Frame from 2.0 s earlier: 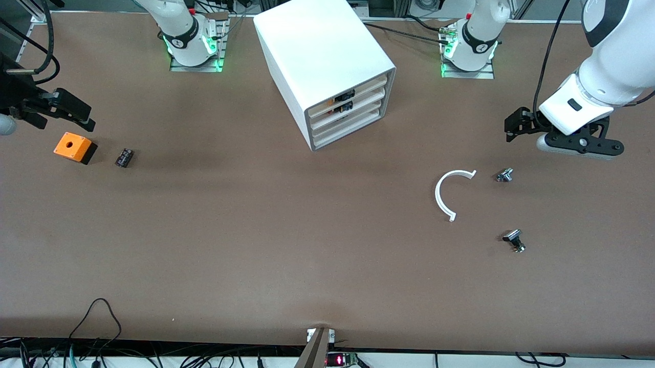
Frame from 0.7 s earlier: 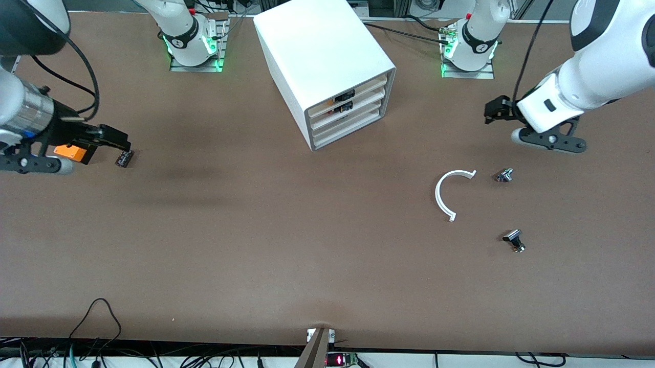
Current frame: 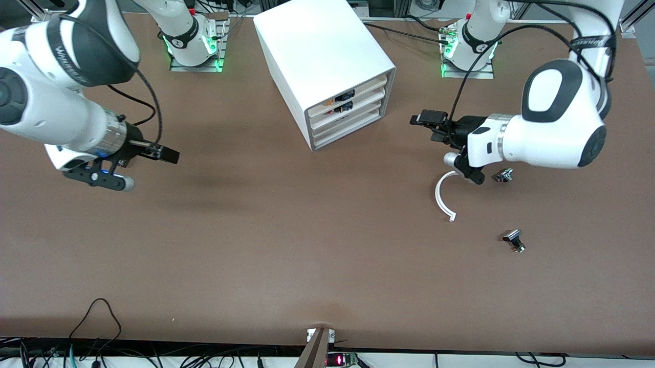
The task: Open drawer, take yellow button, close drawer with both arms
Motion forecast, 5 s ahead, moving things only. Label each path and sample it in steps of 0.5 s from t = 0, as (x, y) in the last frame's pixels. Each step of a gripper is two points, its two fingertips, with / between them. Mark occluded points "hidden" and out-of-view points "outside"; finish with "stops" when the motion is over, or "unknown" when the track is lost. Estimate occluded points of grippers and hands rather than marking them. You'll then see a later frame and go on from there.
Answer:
white cabinet drawer: (329, 67) (329, 67) (329, 67) (329, 67) (329, 67) (329, 67) (335, 77) (348, 99) (352, 106) stops
yellow button with black body: (342, 98) (342, 98) (342, 98) (342, 98) (342, 98) (342, 98) (349, 107) (363, 129) (366, 139) stops
robot's left gripper: (412, 120)/(431, 136) (390, 117)/(398, 134) (381, 108)/(382, 124) (377, 91)/(375, 103) (367, 80)/(365, 91) (361, 86)/(360, 90) (364, 92)/(364, 95) (386, 125)/(385, 127) (389, 131)/(389, 136) (412, 137)/(415, 149) (430, 151)/(448, 155)
robot's right gripper: (141, 151)/(175, 160) (177, 150)/(208, 164) (201, 148)/(231, 164) (212, 144)/(241, 161) (215, 142)/(244, 160) (215, 143)/(244, 161) (215, 144)/(243, 163) (228, 141)/(254, 163) (282, 135)/(303, 161) (325, 134)/(345, 159) (354, 133)/(372, 157)

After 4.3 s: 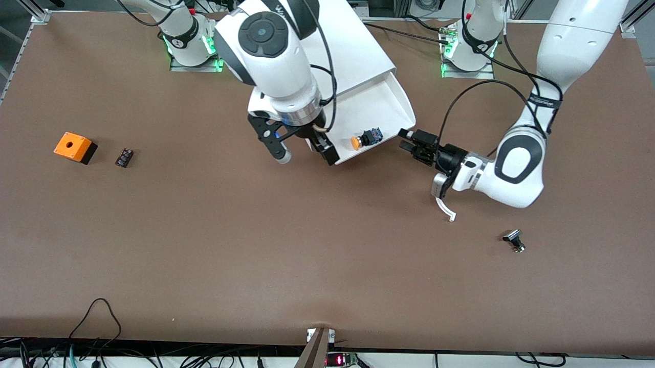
yellow button with black body: (366, 139) (367, 139) (368, 138) (370, 138) (371, 134) (373, 130) (334, 140) (251, 166) (169, 191) (148, 204) (145, 207)
robot's left gripper: (399, 132)/(400, 143) (423, 145)/(435, 152) (449, 162)/(475, 166) (477, 183)/(511, 187) (481, 186)/(515, 190) (479, 187)/(513, 189) (473, 187)/(507, 186) (438, 192)/(469, 185) (398, 173)/(427, 164) (385, 162)/(412, 151) (369, 152)/(395, 141)
robot's right gripper: (311, 135)/(331, 161) (345, 132)/(364, 156) (359, 136)/(376, 160) (365, 135)/(378, 154) (372, 136)/(378, 144) (372, 129)/(378, 137) (338, 136)/(346, 143) (241, 165)/(252, 170) (160, 195)/(172, 196) (135, 213)/(147, 212) (140, 209)/(150, 209)

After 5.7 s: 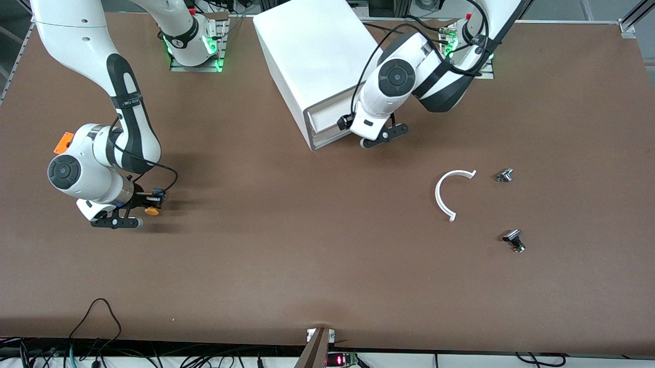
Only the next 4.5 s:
robot's left gripper: (346, 126)/(372, 115) (342, 116)/(368, 106) (342, 112)/(368, 103) (358, 135)/(387, 125) (405, 150)/(439, 145) (468, 151)/(507, 154) (518, 150)/(559, 154) (535, 141)/(577, 146) stops
robot's right gripper: (148, 205)/(158, 206) (137, 208)/(162, 209) (119, 209)/(149, 209) (85, 181)/(121, 177) (51, 151)/(92, 146) (56, 141)/(99, 139) (71, 135)/(112, 138) (59, 127)/(103, 129) (47, 108)/(92, 111) (46, 108)/(91, 111)

